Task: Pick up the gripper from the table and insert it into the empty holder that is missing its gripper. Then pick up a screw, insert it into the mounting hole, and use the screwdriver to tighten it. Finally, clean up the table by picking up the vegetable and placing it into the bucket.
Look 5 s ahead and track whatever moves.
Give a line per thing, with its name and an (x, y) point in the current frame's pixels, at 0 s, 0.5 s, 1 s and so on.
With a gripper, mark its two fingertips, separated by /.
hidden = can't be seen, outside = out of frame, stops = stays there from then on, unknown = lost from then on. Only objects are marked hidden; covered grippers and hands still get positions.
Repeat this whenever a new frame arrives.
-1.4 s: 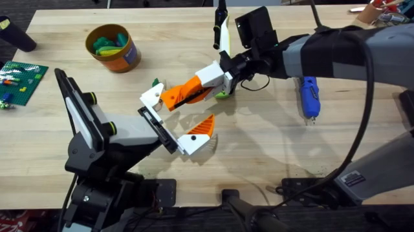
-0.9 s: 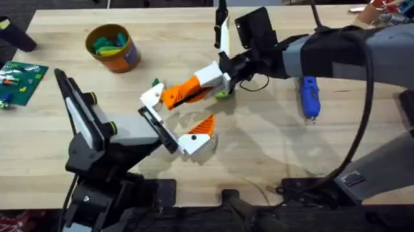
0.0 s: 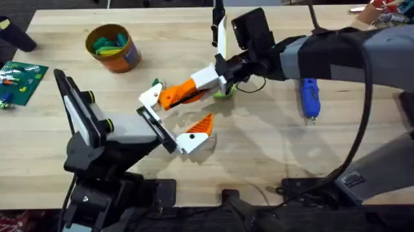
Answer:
left gripper: (191, 85)/(212, 113) (193, 87)/(212, 117) (197, 90)/(215, 123) (204, 94)/(219, 130) (206, 95)/(219, 133) (208, 95)/(220, 135) (211, 106)/(222, 146) (214, 116)/(224, 157) (215, 122)/(226, 163) stops
right gripper: (166, 110)/(172, 105) (167, 110)/(172, 106) (166, 113)/(171, 108) (164, 116)/(170, 112) (164, 116)/(170, 113) (164, 117)/(171, 114) (183, 110)/(192, 114) (201, 103)/(214, 115) (213, 100)/(227, 113) (214, 103)/(226, 110) (215, 104)/(225, 108)

